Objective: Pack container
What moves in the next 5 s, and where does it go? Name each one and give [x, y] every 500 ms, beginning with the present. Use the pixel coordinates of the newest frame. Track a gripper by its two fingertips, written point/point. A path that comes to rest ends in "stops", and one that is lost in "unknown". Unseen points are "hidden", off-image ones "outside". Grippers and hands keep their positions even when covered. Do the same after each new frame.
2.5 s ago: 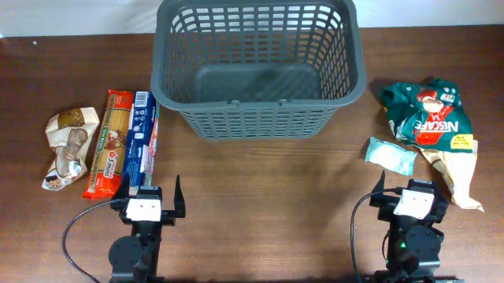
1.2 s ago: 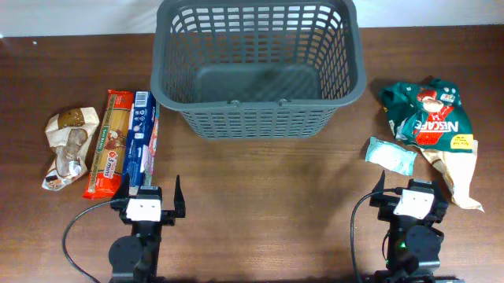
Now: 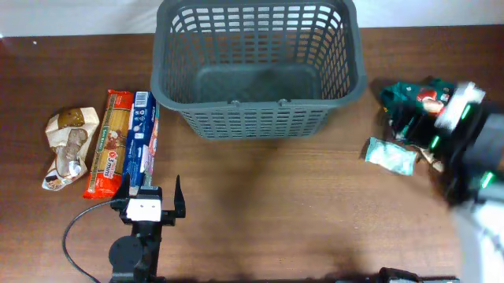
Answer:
green Nescafe bag: [428, 116] [428, 116] [428, 116] [427, 119] [445, 65] [348, 46] [282, 56] [262, 86] stops
robot's right gripper: [400, 99]/[440, 113] [421, 62]/[464, 66] [393, 104]/[431, 100] [412, 110]/[413, 110] [458, 26]/[458, 26] outside [268, 41]/[268, 41] [260, 54]/[280, 42] [474, 9]/outside [457, 128]/[485, 133] [443, 175]/[474, 174]

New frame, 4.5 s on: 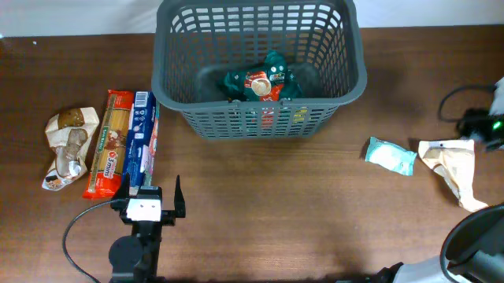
beige paper pouch: [454, 169] [454, 169] [458, 167] [478, 59] [322, 23] [259, 52] [256, 71] stops
small light teal packet: [391, 156] [391, 156] [391, 156] [391, 156] [391, 156] hidden hidden [391, 156] [391, 156] [390, 156] [397, 111]
robot's right gripper: [457, 128]/[485, 133] [443, 175]/[474, 174] [456, 181]/[457, 181] [489, 52]/[489, 52] [288, 6]/[288, 6] [263, 62]/[270, 57] [341, 20]/[375, 8] [426, 108]/[450, 117] [391, 142]/[421, 132] [391, 162]/[412, 151] [395, 147]/[397, 146]

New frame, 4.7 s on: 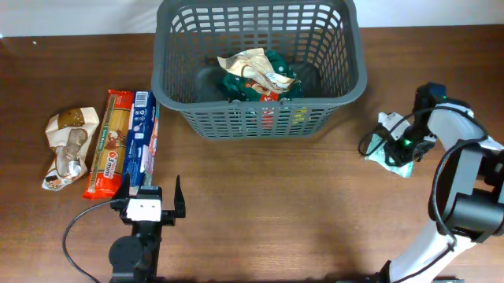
small light teal packet: [389, 156] [403, 73] [346, 24] [259, 38] [244, 55] [243, 50] stops
robot's left gripper: [132, 175]/[175, 176] [132, 175]/[175, 177] [132, 175]/[175, 176] [132, 175]/[175, 176] [132, 175]/[175, 176] [132, 175]/[175, 176] [134, 176]/[176, 177] [102, 176]/[145, 159] [104, 129]/[144, 122] [124, 144]/[158, 145] [138, 151]/[142, 152]
robot's right gripper: [389, 164]/[400, 157] [414, 98]/[416, 98] [324, 13]/[325, 13] [268, 49]/[269, 48] [259, 52]/[280, 39] outside [423, 74]/[457, 88] [417, 82]/[451, 97] stops

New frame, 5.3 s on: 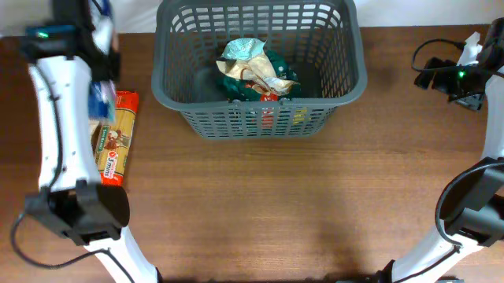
long blue package: [102, 60] [189, 40] [268, 52] [258, 71] [248, 91] [245, 97] stops
orange spaghetti packet: [113, 144] [113, 144] [113, 144] [113, 144] [113, 144] [113, 144] [113, 144] [114, 140] [98, 79] [111, 31] [197, 50]
robot's left gripper: [97, 69]/[104, 69] [196, 19]/[201, 26] [252, 75]/[253, 81] [228, 29]/[242, 71] [46, 16]/[114, 56] [58, 139]/[106, 141] [89, 144]/[127, 145] [114, 148]/[121, 148] [118, 82]/[120, 83] outside [240, 54]/[241, 56]

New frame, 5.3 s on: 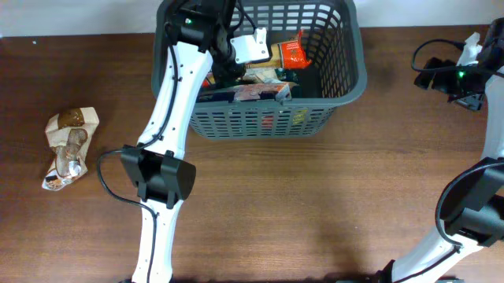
orange spaghetti packet: [254, 63] [241, 79] stops
brown and cream printed pouch: [69, 147] [69, 147] [69, 147] [69, 147] [58, 106] [48, 65] [89, 42] [210, 45] [254, 48] [247, 51] [241, 53]
robot's left gripper: [239, 65]/[240, 68] [197, 17]/[224, 56] [20, 76]/[78, 87] [35, 149]/[75, 144] [61, 165]/[94, 159] [77, 149]/[77, 149] outside [238, 35]/[238, 36] [240, 42]/[248, 69] outside/[190, 21] outside/[38, 38]

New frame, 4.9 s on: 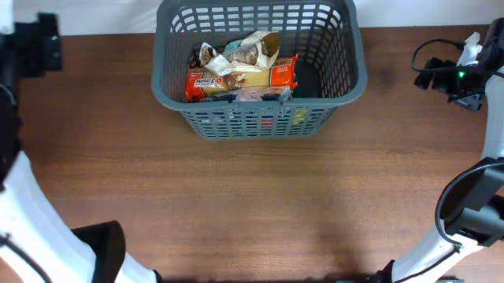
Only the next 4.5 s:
robot's left gripper: outside/[38, 22] outside/[48, 59] outside/[48, 59] outside/[48, 59] outside/[48, 59] outside/[48, 59] outside/[48, 59] outside/[54, 70] [36, 78]/[109, 81] [115, 164]/[164, 165]
robot's right gripper: [417, 82]/[451, 97] [409, 80]/[444, 93] [353, 77]/[397, 74] [383, 89]/[442, 79] [394, 155]/[449, 155] [371, 168]/[415, 168] stops

